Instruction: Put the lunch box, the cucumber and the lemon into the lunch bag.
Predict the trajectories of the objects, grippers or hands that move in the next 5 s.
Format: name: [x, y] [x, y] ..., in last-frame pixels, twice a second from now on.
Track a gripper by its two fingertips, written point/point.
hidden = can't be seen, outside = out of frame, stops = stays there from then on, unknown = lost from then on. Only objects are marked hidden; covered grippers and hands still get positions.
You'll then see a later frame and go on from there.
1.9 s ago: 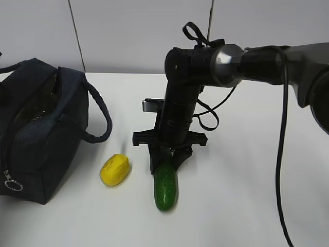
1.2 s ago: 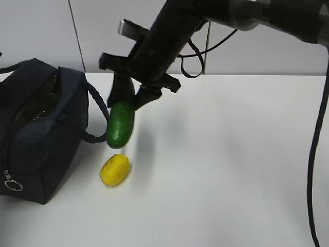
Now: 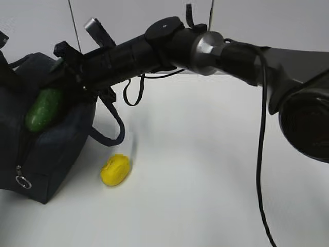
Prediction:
green cucumber: [47, 102] [53, 112] hidden hidden hidden hidden hidden hidden hidden hidden hidden
navy lunch bag: [41, 129] [45, 124] [45, 123] [41, 127] [38, 129] [38, 129] [38, 129] [35, 130] [32, 131] stops
robot's left gripper: [27, 88]/[28, 88] [35, 79]/[36, 79] [36, 78]/[37, 77] [29, 86]/[30, 85] [23, 96]/[24, 95] [25, 100]/[26, 99] [25, 100]/[26, 99] [13, 107]/[14, 106] outside/[0, 111] stops
robot's right gripper: [44, 83]/[59, 95] [50, 93]/[64, 103] [46, 91]/[66, 107] [47, 92]/[64, 106] [43, 65]/[63, 77] [70, 65]/[93, 69] [98, 70]/[123, 70] [125, 106]/[149, 102] [125, 115]/[149, 113] [111, 138]/[135, 139] [102, 150]/[125, 154]

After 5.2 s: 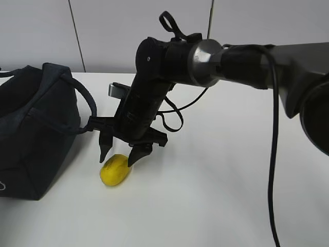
yellow lemon: [115, 170] [114, 170] [114, 170] [113, 171] [98, 144] [81, 113] [56, 90] [36, 89] [40, 97] [52, 106] [62, 115]
navy lunch bag: [32, 131] [32, 131] [32, 131] [32, 131] [33, 131] [34, 130] [36, 130] [36, 130] [37, 129] [39, 129] [41, 128]
robot's left gripper: [1, 111]/[2, 110] [1, 111]/[2, 110] [1, 111]/[3, 110] [1, 111]/[3, 110] [5, 109]/[6, 108] [19, 102]/[20, 102] [27, 97]/[28, 96] [27, 96]/[29, 95] stops
robot's right gripper: [102, 158]/[126, 163] [103, 163]/[126, 168] [102, 165]/[125, 170] [104, 165]/[124, 170] [111, 176]/[132, 178] [87, 119]/[108, 123] [43, 72]/[66, 83] [27, 78]/[47, 92] [34, 90]/[53, 100] [51, 99]/[70, 106] [45, 95]/[75, 107]

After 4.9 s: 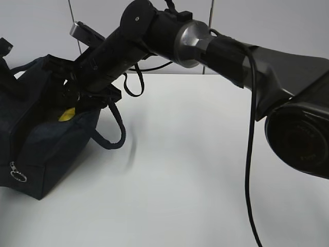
yellow lemon: [63, 113] [64, 116] hidden hidden hidden [63, 117] [76, 113] [97, 106] [118, 100] [143, 101] [165, 105]
navy lunch bag: [41, 128] [42, 128] [38, 129] [38, 129] [38, 129] [39, 128] [56, 123] [82, 115] [107, 107] [137, 107] [163, 112]
robot's left gripper: [29, 95]/[30, 94] [29, 95]/[29, 95] [26, 98]/[27, 97] [26, 98]/[26, 98] [25, 98]/[26, 98] [26, 98]/[26, 98] [48, 89]/[48, 89] [75, 78]/[75, 78] [90, 76]/[90, 76] [126, 72]/[126, 72] [151, 86]/[151, 86]
robot's right gripper: [45, 95]/[75, 106] [56, 101]/[79, 110] [67, 81]/[91, 89] [59, 94]/[82, 103] [60, 103]/[83, 111] [74, 110]/[74, 110] [86, 88]/[86, 88] [104, 67]/[104, 67] [137, 71]/[137, 71] [180, 77]/[180, 77] [196, 87]/[196, 87]

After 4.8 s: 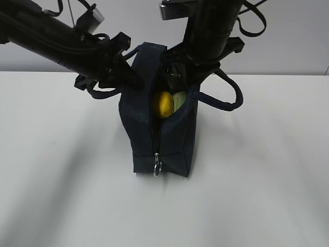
yellow lemon: [163, 105] [170, 105] [174, 104] [176, 101] stops
navy lunch bag: [160, 110] [167, 115] [171, 116] [174, 117] stops
robot's left gripper: [148, 83]/[148, 83] [152, 91]/[152, 91] [149, 99]/[160, 89] [138, 82]/[150, 71] [111, 67]/[123, 61] [64, 29]/[79, 28] [18, 39]/[33, 37] outside/[3, 64] outside/[3, 65] outside/[4, 88] outside/[4, 87]
robot's right gripper: [192, 85]/[192, 85] [195, 90]/[195, 90] [183, 95]/[203, 90] [184, 79]/[206, 74] [188, 50]/[210, 43] [181, 22]/[199, 21] [225, 44]/[241, 39] [257, 123]/[271, 112] [250, 135]/[263, 123] [257, 163]/[267, 149] [247, 165]/[259, 154]

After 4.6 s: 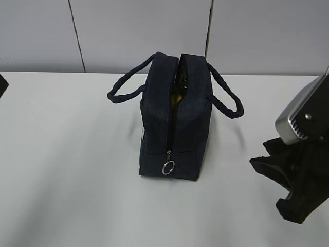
robot's left gripper: outside/[4, 88] outside/[4, 87] outside/[4, 87] outside outside outside/[0, 87] outside/[0, 87] outside outside outside outside
robot's right gripper: [255, 165]/[266, 150] [245, 166]/[257, 155] [219, 188]/[229, 175] [189, 179]/[201, 170] [165, 187]/[177, 178] [161, 178]/[174, 171] [160, 181]/[176, 174] [158, 181]/[174, 176] [158, 174]/[174, 171] [161, 166]/[177, 164] [164, 167]/[176, 166]

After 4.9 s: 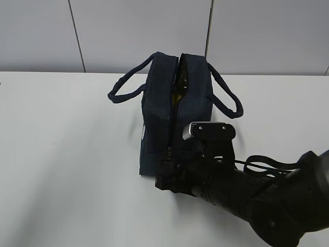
robot's right gripper: [162, 166]/[176, 165] [165, 171]/[176, 170] [165, 172]/[176, 170] [169, 175]/[179, 172] [172, 167]/[182, 164] [171, 167]/[182, 164] [159, 176]/[168, 170] [158, 172]/[168, 166] [162, 176]/[172, 169] [167, 173]/[177, 167] [167, 174]/[177, 167]

